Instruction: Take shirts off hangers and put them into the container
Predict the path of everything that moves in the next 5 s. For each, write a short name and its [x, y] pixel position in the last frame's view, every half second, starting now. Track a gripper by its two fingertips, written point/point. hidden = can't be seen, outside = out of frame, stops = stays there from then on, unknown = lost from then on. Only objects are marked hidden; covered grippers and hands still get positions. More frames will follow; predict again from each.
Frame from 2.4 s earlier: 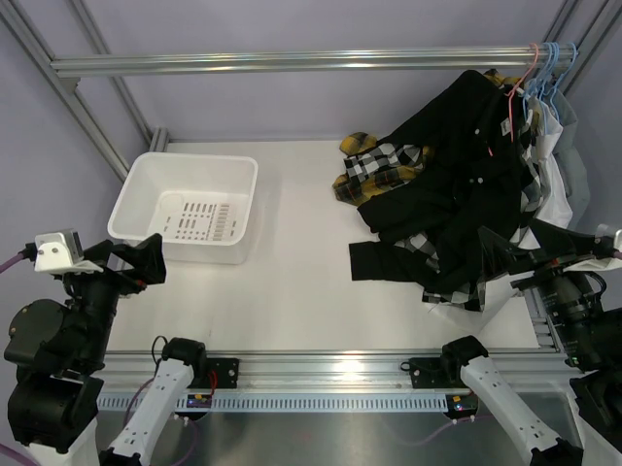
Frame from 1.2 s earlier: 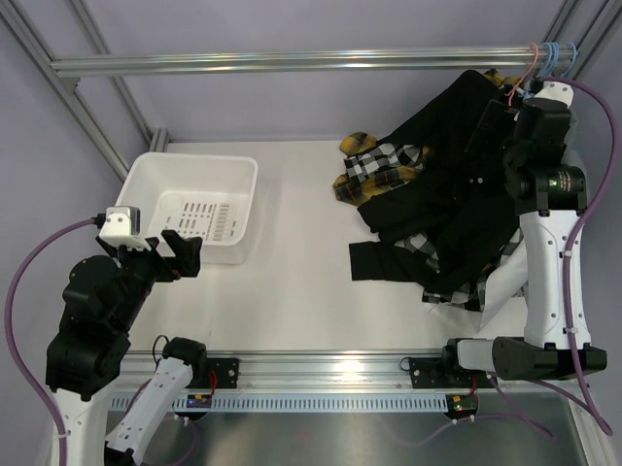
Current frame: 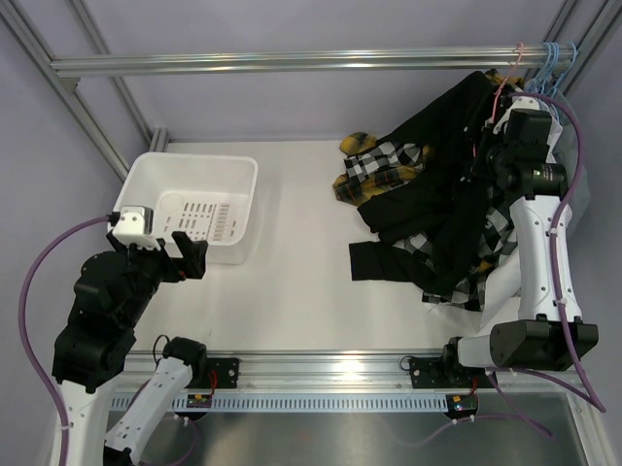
black shirt: [445, 189] [443, 184] [424, 208] [404, 247] [387, 243] [381, 243] [384, 243] [380, 243] [377, 243] [365, 254] [342, 254]
pink hanger: [491, 116] [484, 105] [437, 156] [390, 198] [368, 202] [362, 202] [361, 198] [358, 197] [354, 196] [324, 213] [306, 215]
black and white checkered shirt: [457, 199] [457, 199] [460, 192] [464, 180] [465, 180] [465, 180] [465, 180] [465, 180] [465, 180] [463, 184] [461, 186]
robot's left gripper: [166, 239]/[206, 241] [173, 229]/[212, 231] [235, 185]/[268, 192] [360, 159]/[399, 182] [363, 164]/[391, 176] [366, 176]/[367, 176] [370, 158]/[370, 158] [366, 159]/[367, 159] [351, 171]/[351, 172] [316, 189]/[316, 189] [290, 192]/[291, 192]
robot's right gripper: [475, 162]/[479, 162] [475, 149]/[476, 149] [433, 213]/[433, 213] [401, 252]/[401, 251] [383, 259]/[383, 258] [383, 257]/[385, 255] [398, 231]/[429, 219] [395, 228]/[419, 231] [415, 223]/[415, 223] [413, 230]/[413, 230] [393, 236]/[393, 236]

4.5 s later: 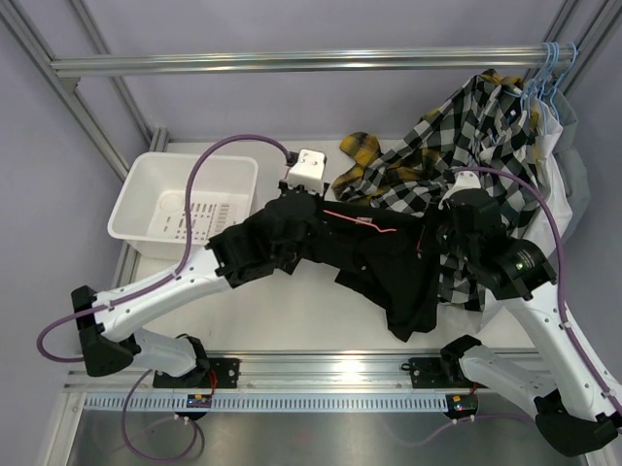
black shirt: [364, 254] [340, 254] [324, 253] [321, 255] [317, 253] [313, 249] [309, 251] [312, 254] [316, 258] [319, 261] [321, 264]
pink hanger: [323, 214] [305, 215] [294, 211] [299, 214] [310, 211] [321, 205] [324, 203] [331, 210] [338, 217] [356, 213] [396, 190]
robot's left gripper: [316, 189]/[316, 189] [290, 192]/[291, 192] [278, 188]/[279, 188] [286, 192]/[286, 192] [278, 196]/[278, 197] [296, 181]/[297, 181] [311, 169]/[312, 169] [333, 182]/[333, 182] [344, 186]/[344, 186] [328, 177]/[356, 194] [286, 183]/[324, 194]
robot's right gripper: [413, 231]/[413, 231] [393, 236]/[393, 236] [384, 245]/[384, 245] [387, 251]/[388, 251] [393, 247]/[399, 247] [395, 253]/[404, 253] [402, 256]/[429, 253] [416, 234]/[448, 224] [386, 237]/[403, 229] [395, 247]/[395, 247] [431, 256]/[431, 256]

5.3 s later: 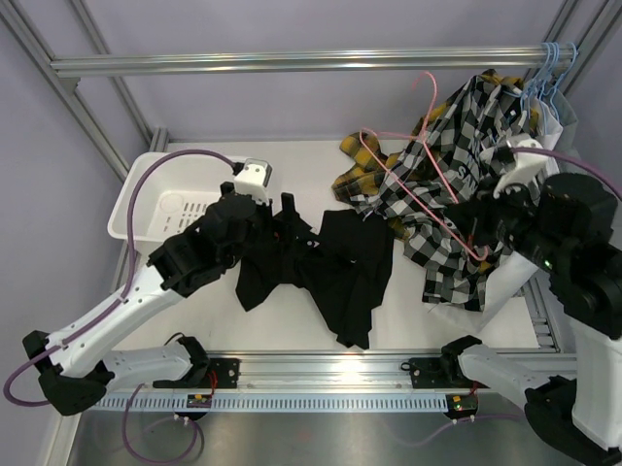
black shirt: [323, 266] [323, 266] [323, 266] [322, 266] [321, 266] [319, 266] [302, 225] [258, 210] [225, 209] stops
pink hanger: [423, 175] [409, 115] [406, 115] [403, 122] stops
robot's left gripper: [260, 207]/[298, 215] [245, 228]/[283, 235] [259, 241]/[294, 249] [297, 256]/[332, 265] [309, 267]/[342, 273] [333, 278]/[333, 278] [311, 229]/[311, 229] [181, 163]/[181, 163] [174, 213]/[181, 211] [198, 173]/[237, 165] [261, 265]/[297, 260]
robot's right gripper: [447, 207]/[447, 207] [422, 141]/[422, 141] [416, 164]/[416, 164] [409, 185]/[448, 186] [432, 242]/[469, 240] [423, 254]/[458, 249] [419, 253]/[454, 247] [417, 249]/[452, 242] [412, 250]/[447, 245] [412, 252]/[446, 247] [407, 255]/[440, 248]

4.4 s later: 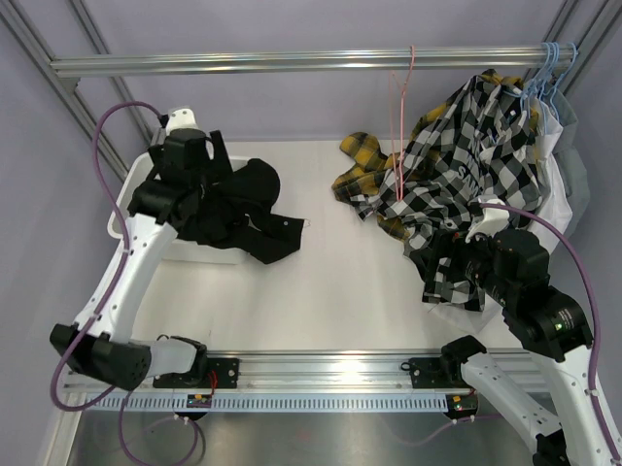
black shirt: [225, 209] [225, 210] [225, 210] [225, 208] [220, 203] [214, 200] [212, 200] [212, 200] [210, 199] [204, 199] [198, 201]
robot's left gripper: [182, 174]/[220, 164] [264, 260]/[301, 257] [252, 261]/[281, 250] [264, 245]/[264, 245] [184, 186]/[184, 186] [164, 206]/[164, 206] [157, 195]/[191, 180] [253, 181]/[282, 202] [272, 193]/[284, 209] [237, 169]/[237, 169] [181, 211]/[181, 211]
robot's right gripper: [412, 252]/[446, 247] [407, 255]/[441, 248] [404, 258]/[436, 250] [403, 260]/[435, 251] [403, 258]/[434, 249] [403, 259]/[434, 250] [404, 260]/[435, 251] [399, 261]/[429, 252] [398, 265]/[427, 255] [399, 266]/[428, 256] [403, 264]/[433, 252]

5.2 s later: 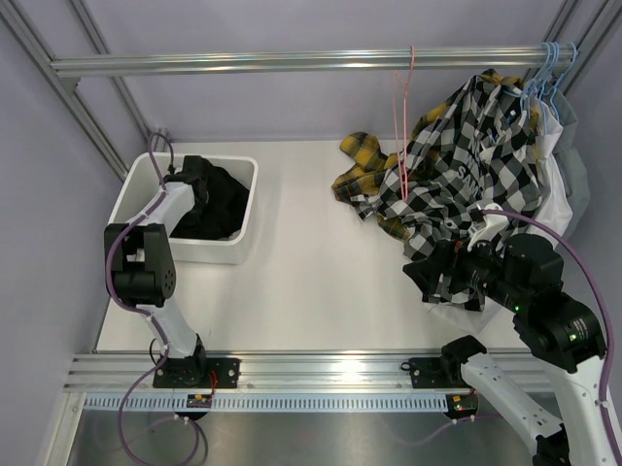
pink hanger: [403, 124] [398, 124] [401, 124] [401, 124] [401, 124] [401, 124] [400, 124] [400, 124] [400, 124] [387, 124] [377, 124]
black and white checkered shirt: [461, 186] [461, 186] [461, 186] [461, 187] [461, 188] [460, 188] [458, 188] [457, 186] [455, 185] [430, 223] [407, 258]
blue hanger: [520, 115] [520, 115] [520, 115] [519, 115] [518, 115] [517, 115] [513, 114] [511, 108] [509, 103] [460, 160] [411, 211]
robot's left gripper: [175, 229]/[175, 229] [155, 214]/[189, 206] [174, 212]/[212, 207] [195, 237]/[231, 241] [202, 244]/[238, 251] [201, 244]/[237, 251] [200, 244]/[236, 251] [200, 244]/[236, 251] [204, 235]/[241, 242] [220, 208]/[255, 215] [242, 184]/[276, 191]
robot's right gripper: [405, 266]/[435, 255] [416, 248]/[450, 240] [468, 160]/[515, 170] [500, 142]/[541, 159] [475, 154]/[513, 164] [496, 147]/[539, 155] [472, 159]/[508, 162] [485, 153]/[486, 153] [496, 150]/[497, 150] [455, 234]/[455, 234] [415, 271]/[415, 271]

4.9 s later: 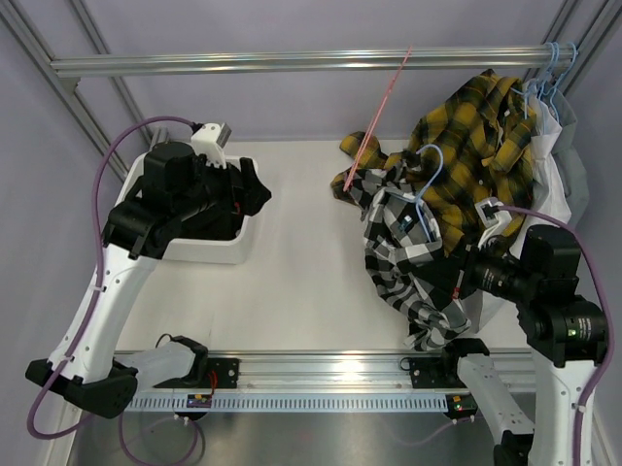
pink hanger: [374, 124] [392, 124] [406, 123] [406, 124] [400, 124] [408, 124] stops
black and white checkered shirt: [408, 257] [397, 260] [388, 263] [387, 264] [384, 264] [379, 267] [378, 267] [372, 269] [366, 271] [362, 272] [357, 273]
blue hanger: [416, 212] [384, 208] [355, 207] [351, 211] [347, 211] [343, 213] [340, 215] [325, 218] [310, 221] [313, 222] [325, 224]
robot's left gripper: [237, 186]/[271, 193] [300, 180]/[335, 194] [322, 180]/[353, 187] [341, 179]/[352, 182] [336, 178]/[336, 178] [334, 183]/[335, 183] [333, 186]/[334, 186] [310, 194]/[311, 194] [292, 190]/[292, 190] stops
robot's right gripper: [418, 270]/[418, 270] [388, 250]/[388, 250] [371, 248]/[371, 247] [367, 249]/[367, 249] [367, 246]/[385, 234] [378, 232]/[402, 227] [345, 232]/[371, 233] [381, 233]/[381, 233] [407, 230]/[407, 230] [417, 241]/[417, 241] [400, 261]/[400, 261]

